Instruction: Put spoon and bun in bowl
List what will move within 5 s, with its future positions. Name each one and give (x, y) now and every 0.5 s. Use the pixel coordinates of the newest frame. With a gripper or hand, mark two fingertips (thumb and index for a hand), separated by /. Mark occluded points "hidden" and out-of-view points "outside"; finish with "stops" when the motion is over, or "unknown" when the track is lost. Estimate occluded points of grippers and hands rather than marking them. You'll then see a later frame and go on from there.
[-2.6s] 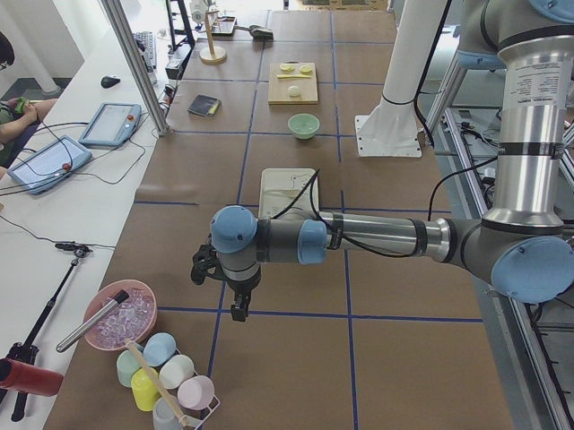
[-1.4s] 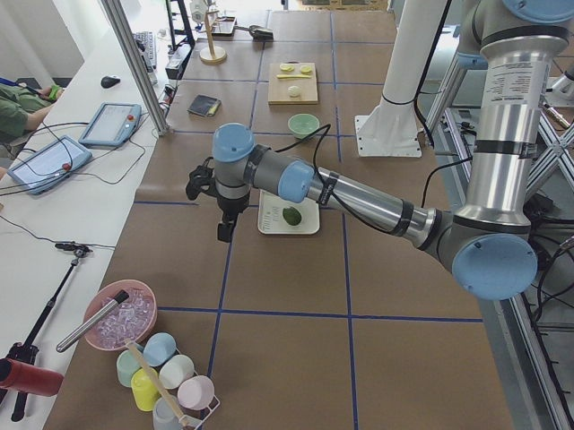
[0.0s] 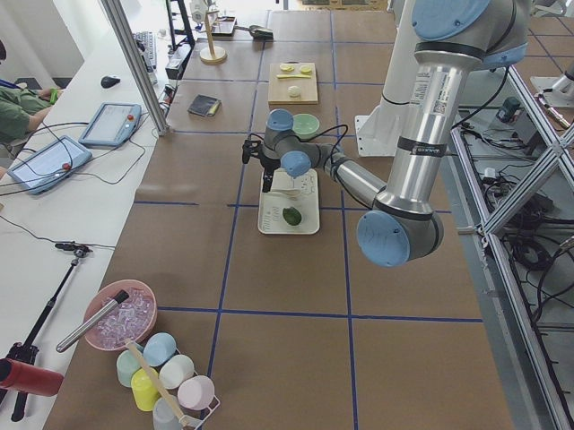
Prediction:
white spoon: (284, 193) (284, 193) (284, 193) (284, 192) (285, 190) (283, 183) (278, 168) (271, 150) (265, 132) (272, 126) (278, 124)
person's hand: (52, 91)/(57, 90) (50, 91)/(55, 90) (48, 90)/(53, 90) (48, 90)/(53, 90) (51, 90)/(57, 90) (54, 91)/(59, 90) (55, 90)/(60, 90) (58, 85)/(63, 87) (60, 81)/(66, 85) (58, 84)/(64, 87) (57, 85)/(64, 88)
robot's left gripper: (265, 191)/(267, 173) (271, 197)/(273, 180) (274, 197)/(275, 183) (274, 196)/(275, 187) (275, 194)/(276, 190) (275, 189)/(275, 186) (268, 168)/(268, 165) (261, 144)/(260, 140) (258, 134)/(257, 130) (264, 127)/(263, 123) (271, 125)/(270, 122)
robot's right gripper: (283, 9)/(283, 3) (280, 10)/(281, 5) (279, 10)/(280, 5) (277, 11)/(279, 6) (276, 12)/(278, 7) (274, 17)/(276, 11) (270, 30)/(273, 25) (272, 54)/(275, 48) (281, 77)/(284, 69) (293, 92)/(294, 83) (300, 99)/(300, 90)

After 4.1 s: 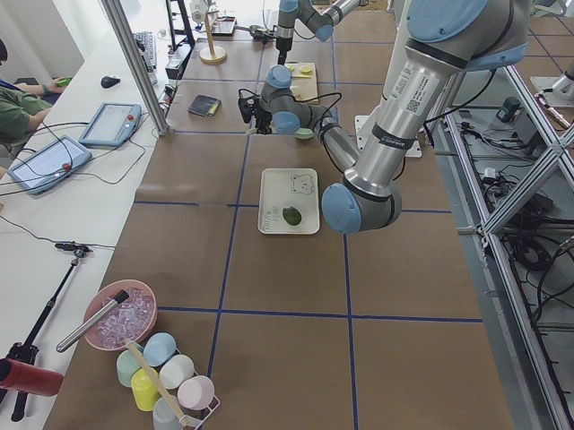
white spoon: (266, 131) (273, 126) (279, 125) (284, 127) (289, 128) (297, 127) stops
robot's left gripper: (259, 132)/(258, 129) (265, 126)/(264, 123) (272, 125)/(271, 122) (274, 128)/(273, 124) (282, 126)/(280, 123) (289, 122)/(287, 118) (289, 126)/(283, 108) (276, 130)/(273, 111) (253, 143)/(254, 124) (236, 162)/(241, 143) (224, 182)/(232, 163)
robot's right gripper: (283, 80)/(286, 72) (294, 94)/(295, 85) (300, 100)/(300, 90) (299, 97)/(299, 91) (297, 93)/(297, 91) (295, 91)/(295, 91) (292, 93)/(292, 92) (297, 102)/(297, 102) (309, 118)/(309, 117) (311, 122)/(312, 116) (310, 121)/(311, 111)

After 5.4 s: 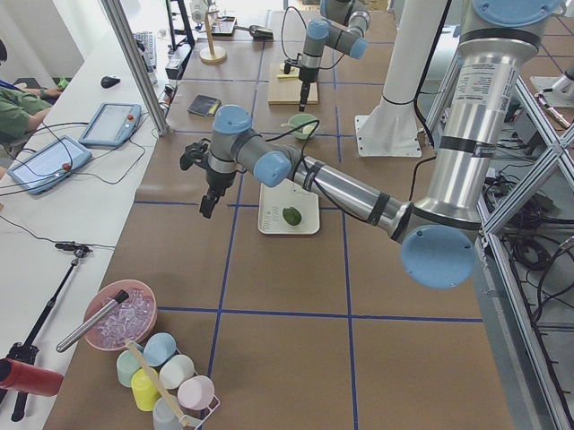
robot's left gripper: (206, 217)/(220, 197) (200, 266)/(216, 242) (215, 294)/(228, 265) (227, 301)/(238, 271) (230, 304)/(241, 273) (231, 305)/(241, 274) (231, 306)/(242, 276) (232, 307)/(242, 276) (232, 309)/(242, 278) (237, 314)/(246, 282) (242, 320)/(249, 288)
robot's right gripper: (304, 114)/(306, 105) (292, 87)/(293, 78) (278, 58)/(278, 49) (276, 32)/(274, 23) (280, 13)/(277, 6) (288, 9)/(285, 3) (285, 11)/(284, 4) stops

